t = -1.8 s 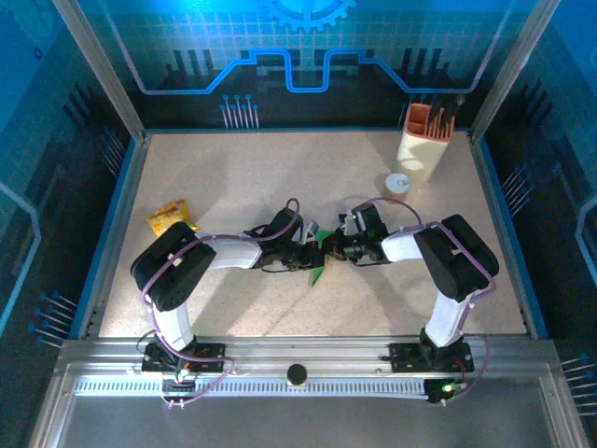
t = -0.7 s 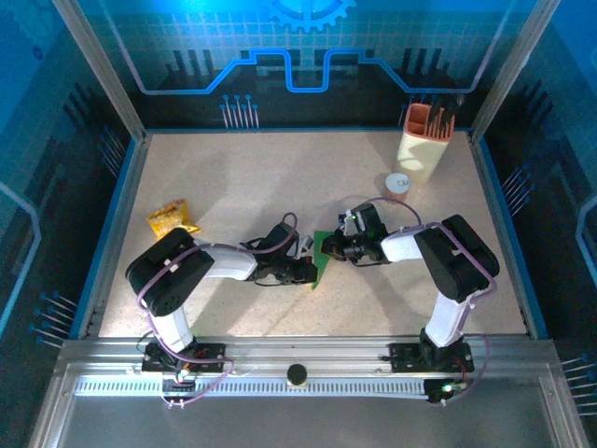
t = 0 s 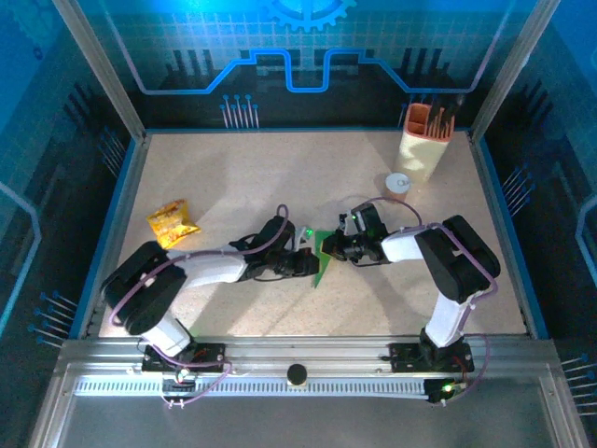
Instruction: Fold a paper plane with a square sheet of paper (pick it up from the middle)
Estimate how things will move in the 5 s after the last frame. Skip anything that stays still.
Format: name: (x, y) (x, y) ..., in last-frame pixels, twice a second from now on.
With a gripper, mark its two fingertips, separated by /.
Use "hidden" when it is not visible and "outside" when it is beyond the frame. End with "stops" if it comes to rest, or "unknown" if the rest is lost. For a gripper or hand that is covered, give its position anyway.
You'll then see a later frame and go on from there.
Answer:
robot's left gripper: (320, 269)/(321, 269) (327, 274)/(328, 274) (322, 283)/(322, 283) (314, 295)/(315, 295) (324, 263)/(325, 262) (324, 265)/(324, 265) (322, 268)/(323, 268) (316, 274)/(316, 274) stops
robot's right gripper: (322, 250)/(323, 251) (322, 250)/(323, 251) (322, 251)/(323, 252) (321, 251)/(323, 251) (319, 254)/(320, 255) (321, 252)/(323, 253) (320, 252)/(322, 254) (328, 244)/(329, 245) (324, 254)/(325, 254) (338, 238)/(339, 239) (320, 242)/(322, 243)

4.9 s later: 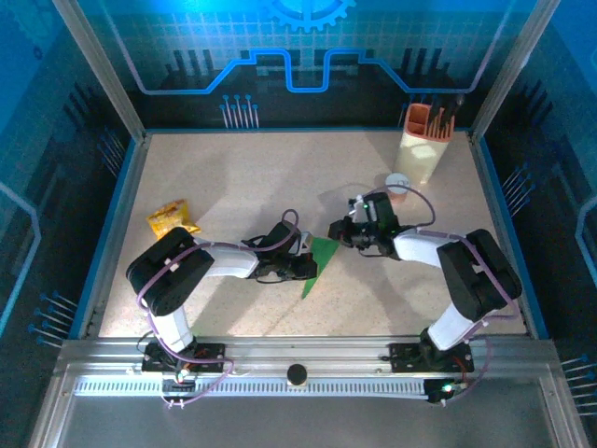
green folded paper: (318, 261) (318, 261) (318, 261) (315, 261) (314, 261) (314, 259) (308, 249) (305, 255) (302, 261) stops
robot's left gripper: (316, 275)/(316, 274) (316, 275)/(316, 275) (315, 275)/(315, 275) (301, 252)/(310, 251) (297, 264)/(305, 261) (308, 265)/(311, 264) (303, 251)/(304, 251) (299, 255)/(302, 255) (295, 260)/(306, 260) (296, 264)/(309, 264) (290, 265)/(307, 265)
robot's right gripper: (327, 233)/(329, 234) (325, 251)/(326, 252) (343, 234)/(344, 236) (339, 246)/(344, 248) (327, 263)/(332, 265) (330, 266)/(335, 268) (320, 250)/(329, 254) (314, 258)/(317, 260) stops

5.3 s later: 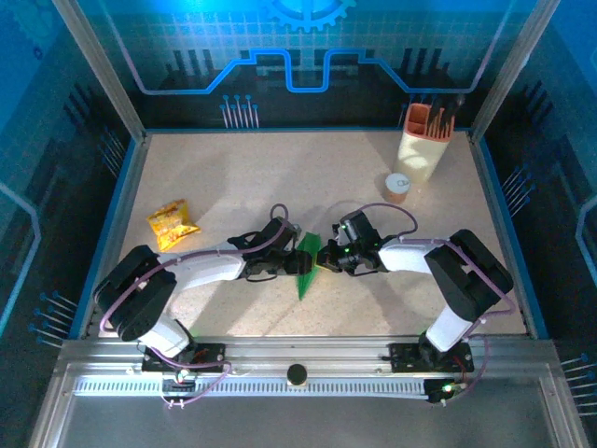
green folded paper: (306, 262) (306, 262) (306, 262) (306, 262) (301, 258) (291, 252) (288, 254) (288, 254) (290, 254) (287, 254) (285, 255)
robot's left gripper: (294, 266)/(308, 266) (297, 268)/(309, 269) (302, 269)/(309, 269) (303, 271)/(309, 271) (301, 270)/(302, 270) (286, 258)/(287, 258) (283, 261)/(286, 261) (280, 262)/(287, 263) (280, 263)/(294, 263) (277, 262)/(296, 261) (230, 230)/(266, 223)
robot's right gripper: (316, 263)/(317, 264) (317, 263)/(318, 263) (316, 263)/(318, 263) (316, 263)/(318, 263) (321, 251)/(328, 255) (340, 252)/(348, 256) (341, 255)/(349, 259) (341, 255)/(349, 259) (342, 256)/(351, 260) (360, 244)/(372, 248) (416, 219)/(442, 224)

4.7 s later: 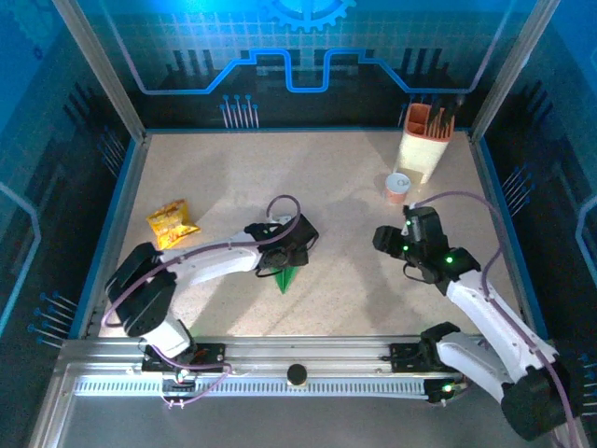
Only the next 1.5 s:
robot's left gripper: (276, 256)/(298, 254) (186, 223)/(221, 213) (176, 219)/(209, 213) (185, 212)/(216, 208)
robot's right gripper: (379, 235)/(396, 240) (427, 224)/(452, 229) (390, 213)/(414, 208) (390, 207)/(422, 205)

